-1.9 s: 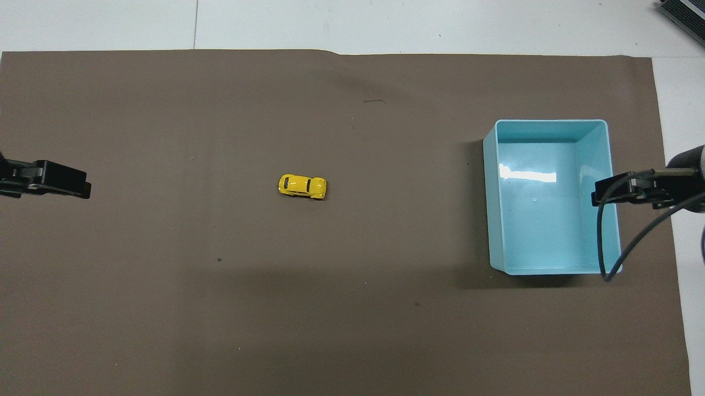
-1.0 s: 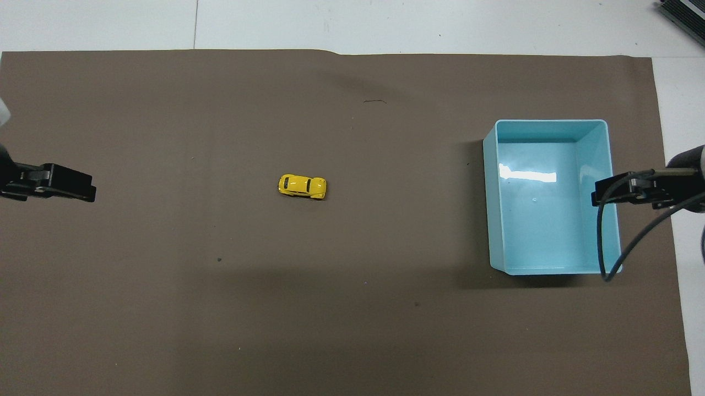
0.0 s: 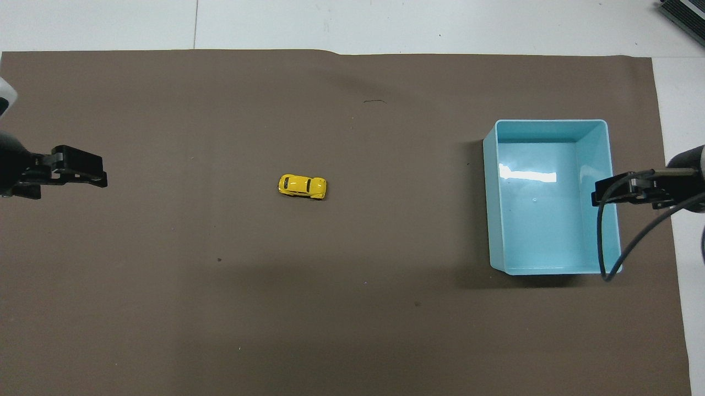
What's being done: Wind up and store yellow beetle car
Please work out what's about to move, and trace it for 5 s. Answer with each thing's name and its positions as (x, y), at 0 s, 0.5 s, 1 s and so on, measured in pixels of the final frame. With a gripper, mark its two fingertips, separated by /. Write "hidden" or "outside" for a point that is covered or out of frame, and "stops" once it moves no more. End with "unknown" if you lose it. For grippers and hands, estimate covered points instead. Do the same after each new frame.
yellow beetle toy car: (302, 187) (302, 187) (302, 187) (302, 187) (302, 187) (302, 187) (302, 187) (303, 185) (298, 183) (271, 178) (245, 176)
robot's left gripper: (99, 179)/(35, 190) (141, 163)/(94, 199) (154, 153)/(134, 206) (194, 144)/(197, 194) (255, 152)/(264, 195) (282, 157)/(289, 197) (294, 163)/(300, 199) (295, 170)/(299, 194) (293, 172)/(294, 190) (265, 168)/(267, 186) (236, 166)/(237, 183)

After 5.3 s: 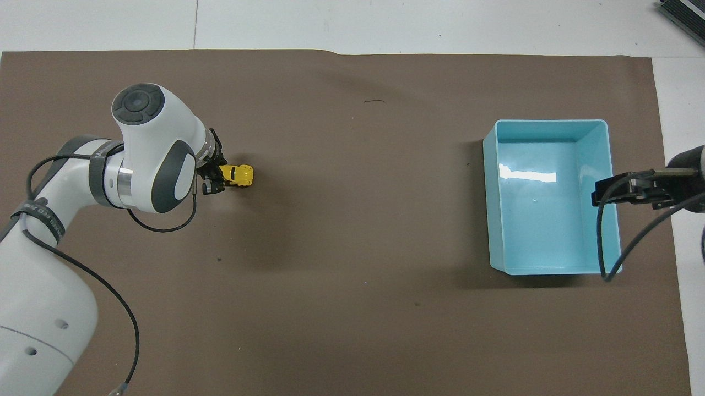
yellow beetle toy car: (229, 175) (240, 176) (341, 180) (444, 184) (459, 185) stops
robot's left gripper: (222, 164)/(223, 181) (217, 155)/(219, 183) (206, 132)/(210, 173) (206, 118)/(211, 162) (182, 100)/(183, 150) (173, 106)/(156, 155) (183, 132)/(142, 164) (135, 151)/(80, 165) (86, 177)/(27, 173) (67, 192)/(0, 182) (70, 191)/(3, 184)
robot's right gripper: (653, 202)/(596, 199) (653, 202)/(596, 199) (653, 202)/(596, 199) (653, 202)/(596, 199) (653, 202)/(596, 199) (653, 202)/(596, 199) (649, 204)/(592, 202) (652, 203)/(595, 201) (640, 208)/(582, 196) (625, 201)/(568, 183) (590, 218)/(541, 188)

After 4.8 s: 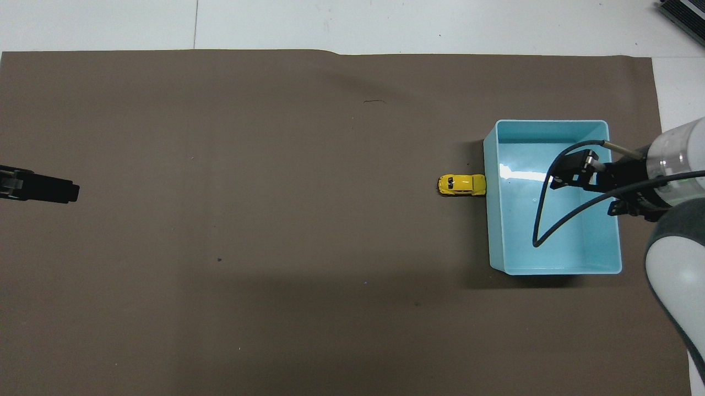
robot's left gripper: (70, 192)/(3, 182) (72, 192)/(5, 185) (76, 193)/(9, 186) (74, 194)/(7, 188) (58, 193)/outside stops
robot's right gripper: (607, 208)/(554, 183) (578, 215)/(532, 185) (558, 218)/(523, 177) (515, 213)/(494, 169) (482, 203)/(472, 160) (460, 199)/(454, 159) (458, 205)/(453, 166) (459, 210)/(453, 173) (462, 210)/(457, 177) (460, 198)/(457, 181) (460, 195)/(455, 177)

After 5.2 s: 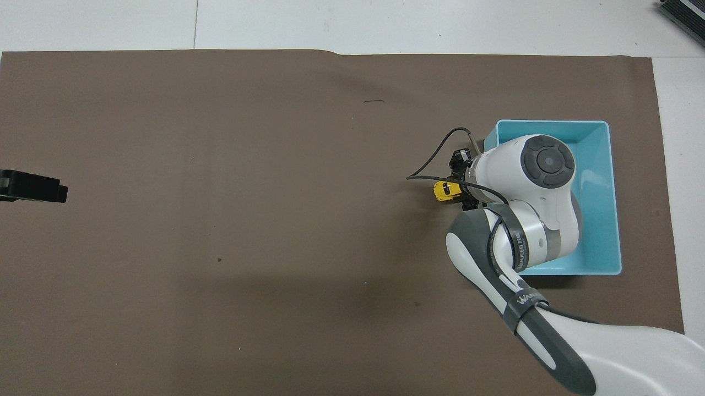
yellow beetle toy car: (458, 189) (457, 194) (474, 194) (518, 190) (561, 190) (580, 195) (572, 202) (559, 207) (550, 211) (543, 214) (536, 216)
robot's right gripper: (457, 196)/(451, 179) (457, 203)/(449, 185) (477, 204)/(465, 185) (526, 197)/(510, 181) (571, 197)/(551, 187) (595, 202)/(574, 198) (583, 207)/(564, 207) (571, 211)/(553, 212) (561, 215)/(543, 216) (554, 218)/(537, 219) (552, 217)/(527, 218)

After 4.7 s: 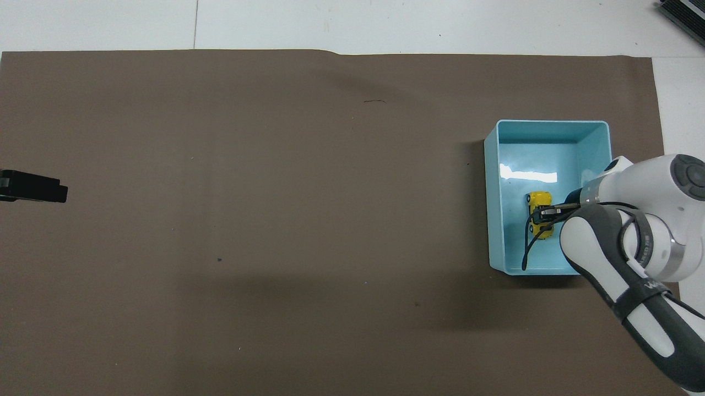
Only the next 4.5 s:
robot's right gripper: (551, 218)/(534, 219) (559, 209)/(524, 212) (571, 189)/(532, 194) (588, 184)/(544, 186) (605, 193)/(556, 192) (619, 202)/(565, 201) (653, 205)/(593, 205) (658, 204)/(597, 203) stops

